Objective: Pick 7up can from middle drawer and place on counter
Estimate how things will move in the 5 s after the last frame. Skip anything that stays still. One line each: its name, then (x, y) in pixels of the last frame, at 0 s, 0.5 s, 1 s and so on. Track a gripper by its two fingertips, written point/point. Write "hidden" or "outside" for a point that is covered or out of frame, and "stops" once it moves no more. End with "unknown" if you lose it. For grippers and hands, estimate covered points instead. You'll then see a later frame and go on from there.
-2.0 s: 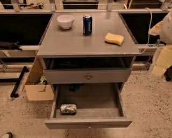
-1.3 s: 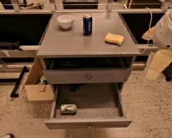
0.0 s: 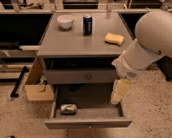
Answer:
robot gripper with yellow fingers: (114, 103)/(112, 63) (111, 106)/(108, 72) (108, 109)/(105, 81) (102, 112)/(98, 84) (101, 112)/(97, 85) (97, 113)/(93, 87) (87, 113)/(84, 88) (83, 115)/(81, 90) (81, 116)/(79, 90) (76, 115)/(77, 90) (73, 113)/(75, 89)

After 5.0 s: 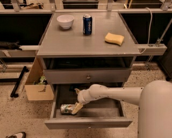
silver and green 7up can: (69, 109) (69, 109) (69, 109) (68, 107) (68, 106) (69, 105) (72, 101) (74, 98) (74, 97) (73, 96) (72, 93)
robot gripper with yellow fingers: (73, 113)/(75, 89) (71, 113)/(73, 92) (69, 114)/(71, 95) (68, 111)/(70, 99) (68, 110)/(69, 100) (69, 109)/(71, 99) (73, 105)/(74, 95) (75, 103)/(76, 93) (74, 102)/(76, 92) (74, 102)/(76, 91) (73, 99)/(75, 87)

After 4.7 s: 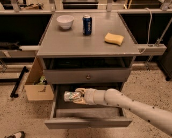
silver and green 7up can: (73, 96) (72, 92) (71, 88) (71, 82) (71, 72) (71, 63) (69, 49) (67, 35) (67, 28) (67, 31) (67, 33)
robot gripper with yellow fingers: (73, 102)/(76, 90) (72, 98)/(75, 86) (71, 94)/(74, 81) (70, 88)/(73, 75) (71, 79)/(74, 66) (71, 70)/(75, 57) (70, 56)/(73, 43) (68, 43)/(71, 30) (67, 34)/(71, 23) (67, 36)/(71, 26) (67, 38)/(71, 28)

